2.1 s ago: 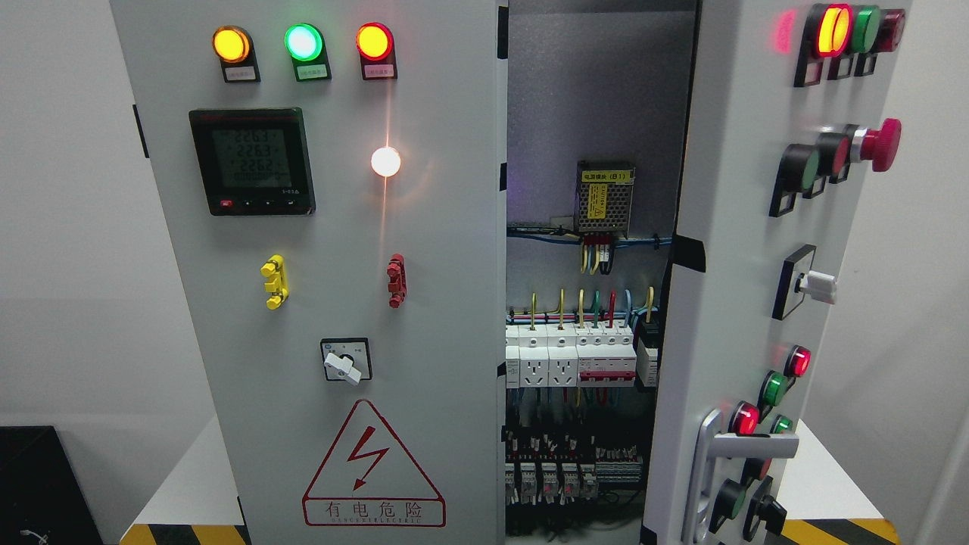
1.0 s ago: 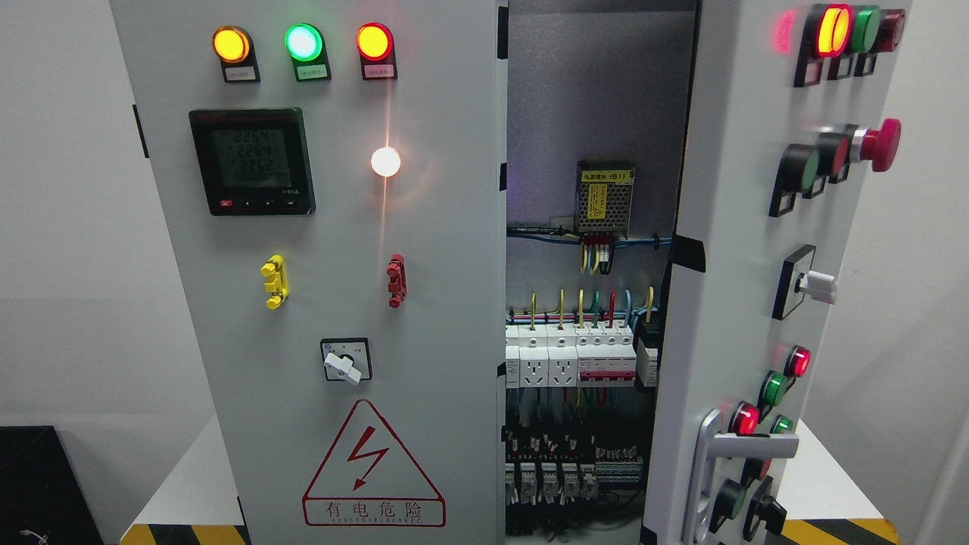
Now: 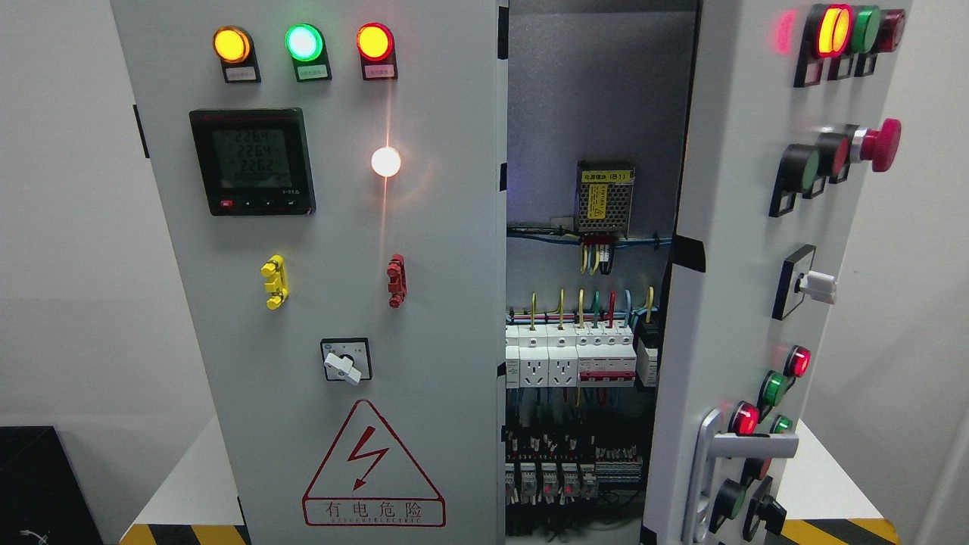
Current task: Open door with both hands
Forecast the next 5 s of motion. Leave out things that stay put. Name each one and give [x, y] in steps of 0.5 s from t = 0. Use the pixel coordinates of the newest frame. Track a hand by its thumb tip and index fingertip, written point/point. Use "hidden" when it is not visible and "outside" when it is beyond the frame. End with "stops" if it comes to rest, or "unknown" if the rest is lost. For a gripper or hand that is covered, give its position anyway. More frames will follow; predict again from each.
left robot hand: outside outside outside outside [390, 503]/[474, 451] [411, 404]/[510, 358] [448, 323]/[559, 292] [508, 258]/[628, 247] [557, 256]/[655, 259] [606, 255]/[682, 271] [637, 258]/[696, 284]

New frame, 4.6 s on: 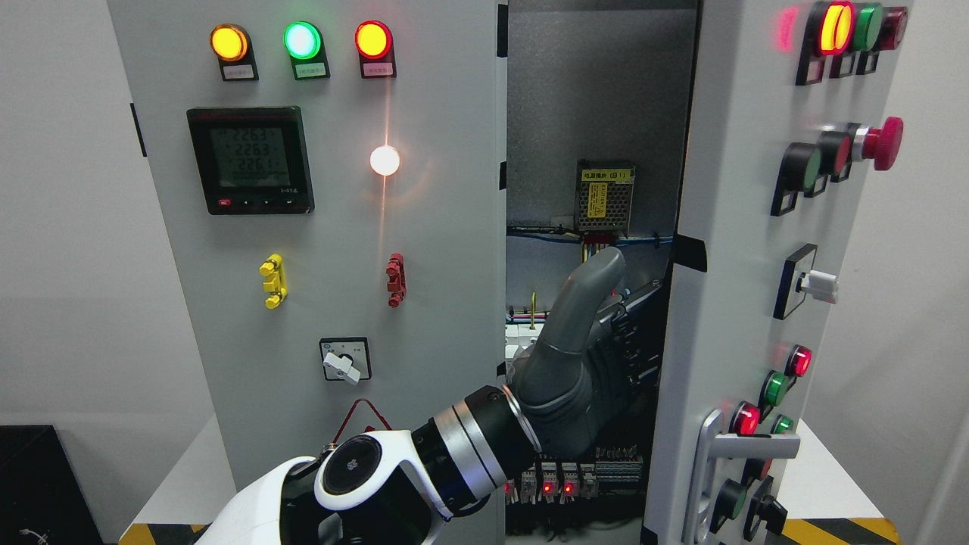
grey cabinet door with handle and buttons: [766, 266] [779, 266] [792, 266] [830, 273] [878, 282] [885, 282] [892, 282] stops
left robot hand: [616, 254]/[687, 274] [642, 259]/[698, 286] [668, 263]/[709, 298] [724, 284]/[800, 313] [801, 306]/[911, 334] [876, 309]/[937, 354] [952, 313]/[962, 374] [967, 341]/[967, 403] [967, 378]/[967, 434] [967, 394]/[967, 447] [965, 348]/[967, 406]

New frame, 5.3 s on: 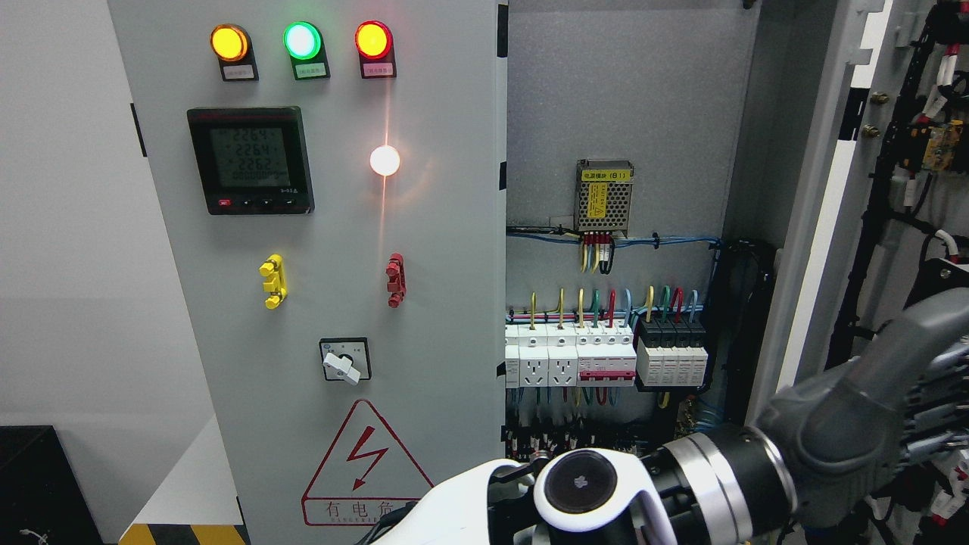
left robot hand: [963, 300]/[967, 363] [773, 384]/[809, 430] [582, 468]/[650, 496] [468, 519]/[554, 536] outside outside outside outside outside outside outside

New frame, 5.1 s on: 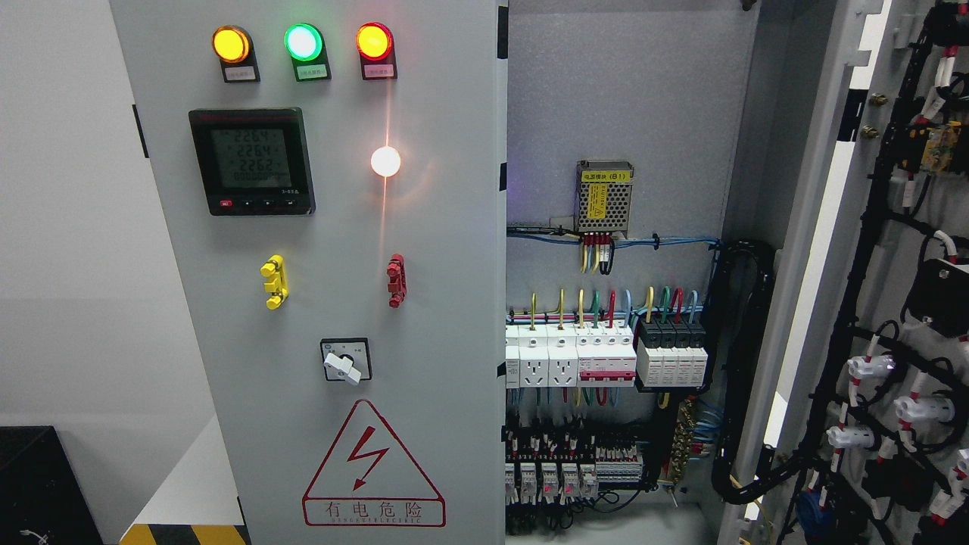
right robot hand: outside outside outside outside outside outside outside outside [663, 538]/[630, 502] [629, 506]/[595, 444] [600, 449]/[570, 396]

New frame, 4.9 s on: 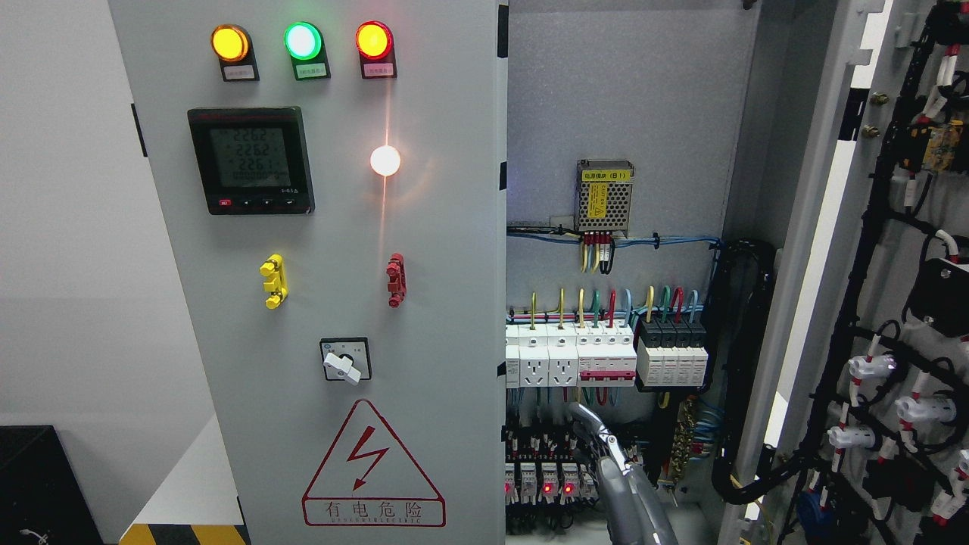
right robot hand: [604, 460]/[574, 406] [581, 399]/[556, 356] [564, 352]/[541, 319] [554, 331]/[530, 307] [545, 318]/[513, 300] [539, 309]/[503, 292] [547, 301]/[504, 286] [556, 294]/[510, 283] [555, 293]/[505, 284] [550, 290]/[498, 283] [546, 289]/[493, 283]

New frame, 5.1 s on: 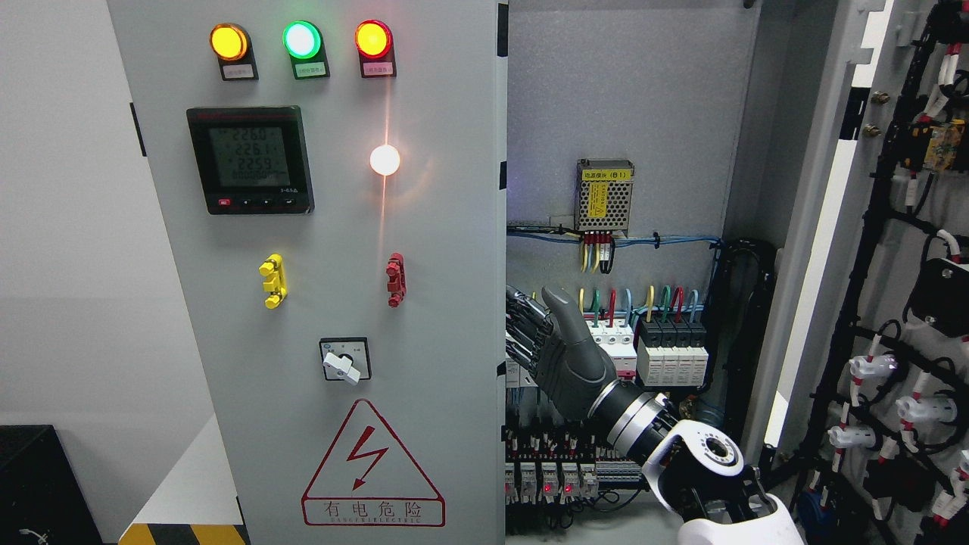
right robot hand: [545, 289]/[492, 283] [544, 289]/[491, 283] [548, 283]/[491, 277] [553, 278]/[491, 272] [558, 274]/[491, 269] [560, 276]/[489, 270] [556, 278]/[487, 274] [553, 278]/[487, 274] [551, 277]/[486, 274] [545, 279]/[483, 278] [539, 282]/[478, 285]

